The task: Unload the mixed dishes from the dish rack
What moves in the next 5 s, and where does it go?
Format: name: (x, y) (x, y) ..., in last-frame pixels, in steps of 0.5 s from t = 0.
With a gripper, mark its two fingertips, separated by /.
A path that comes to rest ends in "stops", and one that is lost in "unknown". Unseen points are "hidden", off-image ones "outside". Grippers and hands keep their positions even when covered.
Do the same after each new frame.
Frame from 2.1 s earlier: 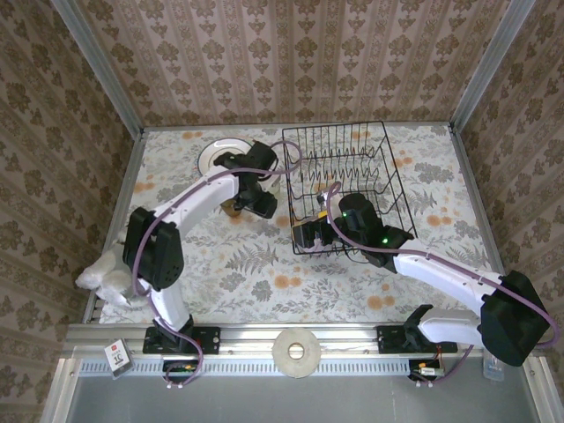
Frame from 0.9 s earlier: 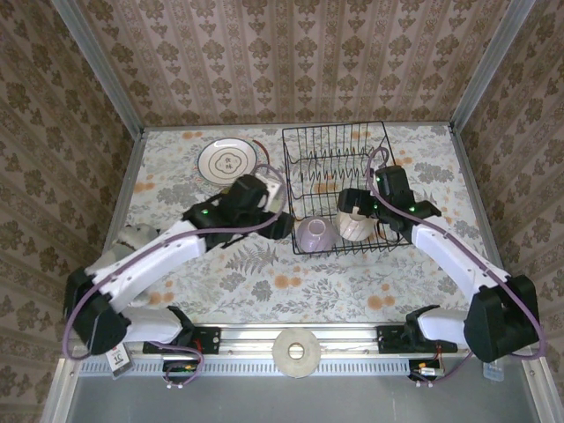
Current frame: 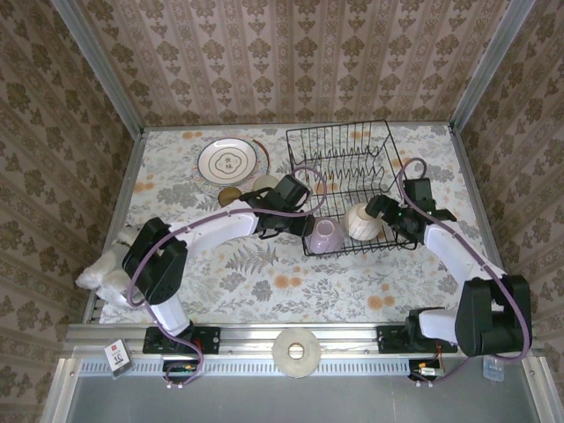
black wire dish rack: (350, 187) (360, 193) (368, 205) (374, 214) (372, 213) stops
cream bowl: (362, 221) (368, 228) (371, 243) (370, 253) (370, 252) (369, 247) (367, 243) (366, 234) (369, 226) stops
robot's left gripper: (296, 222)/(309, 226) (307, 223)/(312, 225) (308, 226)/(312, 228) (309, 227)/(312, 227) (310, 223)/(312, 223) (307, 222)/(309, 223) (292, 214)/(312, 218) (305, 191)/(331, 202) (330, 193)/(353, 204) (345, 206)/(363, 211) (340, 215)/(358, 218)
robot's right gripper: (373, 208)/(399, 224) (385, 210)/(410, 229) (370, 215)/(399, 228) (362, 224)/(393, 233) (364, 226)/(395, 235) (362, 232)/(393, 240) (357, 235)/(388, 242) (361, 216)/(387, 225) (371, 207)/(397, 221) (372, 217)/(394, 233) (373, 217)/(389, 232)

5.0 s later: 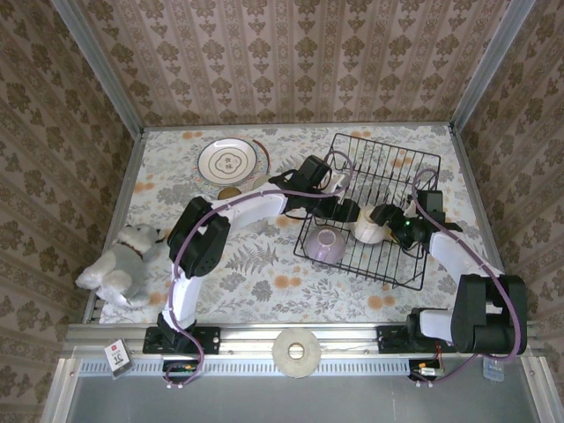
cream bowl: (368, 225) (366, 222) (364, 219) (364, 217) (364, 215) (365, 214) (367, 215) (370, 214) (373, 213) stops
robot's left gripper: (340, 215)/(358, 218) (338, 212)/(359, 215) (336, 216)/(358, 219) (340, 219)/(361, 220) (347, 218)/(365, 216) (350, 216)/(364, 212) (355, 218)/(365, 215) (361, 218)/(369, 216) (369, 215)/(374, 213) (376, 213)/(378, 212) (379, 209)/(380, 208)
robot's right gripper: (373, 217)/(389, 232) (374, 216)/(383, 227) (376, 214)/(383, 223) (377, 212)/(382, 220) (378, 210)/(383, 217) (380, 210)/(383, 215) (383, 211)/(386, 215) (386, 211)/(389, 215) (391, 210)/(394, 215) (392, 211)/(396, 217) (393, 213)/(397, 219)

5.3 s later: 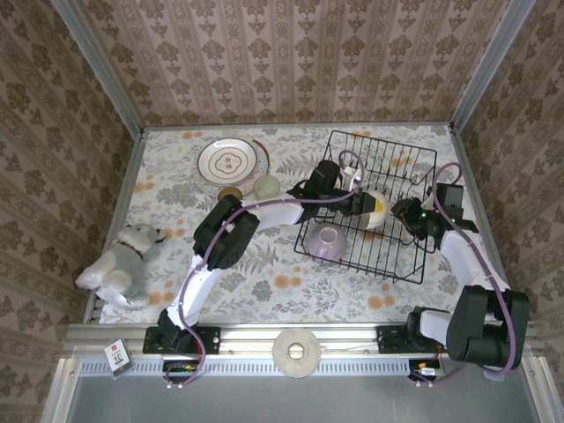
cream bowl: (374, 210) (362, 206) (350, 202) (341, 199) (342, 200) (343, 200) (348, 198) (361, 192) (368, 188) stops
robot's left gripper: (380, 208)/(381, 208) (376, 207)/(377, 207) (362, 202)/(363, 203) (331, 226)/(331, 228) (330, 220)/(329, 222) (332, 217)/(331, 218) (334, 214)/(333, 216) (361, 187)/(345, 216) (328, 148)/(342, 184) (339, 169)/(356, 181) (346, 179)/(354, 184)
robot's right gripper: (394, 209)/(399, 216) (395, 206)/(405, 217) (390, 195)/(408, 211) (368, 176)/(392, 188) (348, 191)/(373, 193) (355, 197)/(363, 196) (361, 195)/(363, 195) (384, 191)/(385, 191) (396, 190)/(397, 191) (388, 190)/(389, 190) (388, 192)/(389, 192)

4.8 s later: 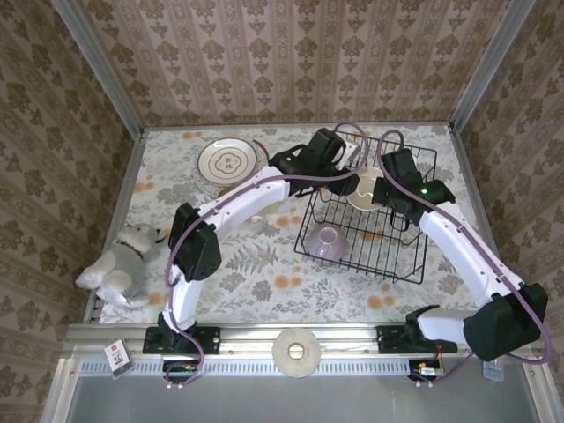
cream bowl: (366, 189) (364, 190) (341, 179) (251, 181) (249, 253) (265, 251) stops
robot's left gripper: (342, 177)/(354, 183) (349, 182)/(350, 182) (323, 173)/(324, 174) (232, 181)/(233, 181) (232, 252)/(233, 252) (248, 251)/(249, 251) (250, 250)/(251, 250) (239, 250)/(253, 250) (212, 218)/(246, 220) (272, 198)/(295, 207) (290, 203)/(309, 211)
robot's right gripper: (388, 190)/(389, 191) (386, 192)/(387, 192) (363, 181)/(399, 185) (349, 192)/(382, 193) (342, 198)/(374, 199) (340, 201)/(371, 202) (340, 202)/(371, 202) (340, 202)/(371, 202) (338, 203)/(369, 203) (338, 214)/(368, 215) (335, 224)/(365, 225)

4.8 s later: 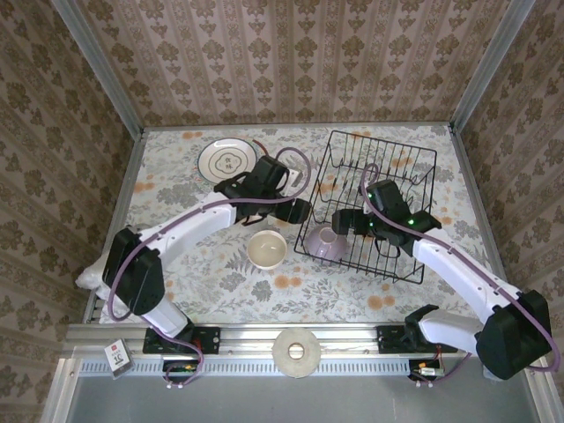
purple bowl: (327, 242) (327, 242) (328, 242) (341, 235) (355, 227) (363, 223) (364, 222) (365, 222) (365, 219) stops
robot's left gripper: (284, 203)/(305, 211) (295, 205)/(312, 211) (307, 210)/(311, 212) (308, 208)/(309, 208) (309, 208)/(310, 208) (311, 208)/(311, 208) (311, 208)/(312, 208) (310, 208)/(311, 208) (303, 206)/(310, 207) (298, 192)/(326, 204) (336, 198)/(356, 210)
robot's right gripper: (337, 221)/(367, 222) (331, 229)/(361, 229) (331, 235)/(358, 234) (351, 221)/(375, 225) (369, 214)/(392, 222) (368, 214)/(395, 227) (363, 211)/(384, 225) (368, 212)/(384, 227) (375, 212)/(385, 221) (378, 210)/(385, 217) (380, 210)/(386, 216)

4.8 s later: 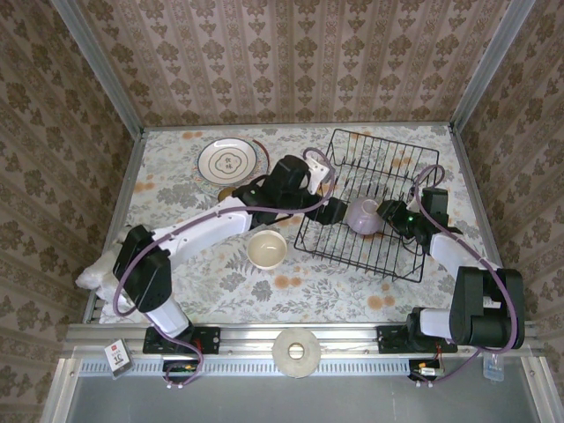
purple bowl: (365, 216) (367, 216) (368, 215) (368, 215) (368, 214) (373, 213) (378, 215) (379, 213) (377, 212) (372, 204) (361, 196)
robot's left gripper: (320, 194)/(344, 208) (341, 213)/(360, 220) (342, 217)/(362, 218) (346, 220)/(365, 219) (354, 217)/(369, 213) (363, 210)/(371, 208) (372, 214)/(376, 213) (382, 212)/(382, 212) (382, 212)/(382, 212) (375, 212)/(375, 213) (352, 217)/(352, 218)
robot's right gripper: (379, 209)/(386, 216) (383, 210)/(388, 215) (385, 210)/(388, 213) (385, 209)/(387, 211) (386, 209)/(387, 209) (393, 212)/(393, 212) (397, 215)/(398, 215) (398, 217)/(398, 217) (398, 217)/(400, 220) (400, 206)/(411, 216) (394, 191)/(415, 207)

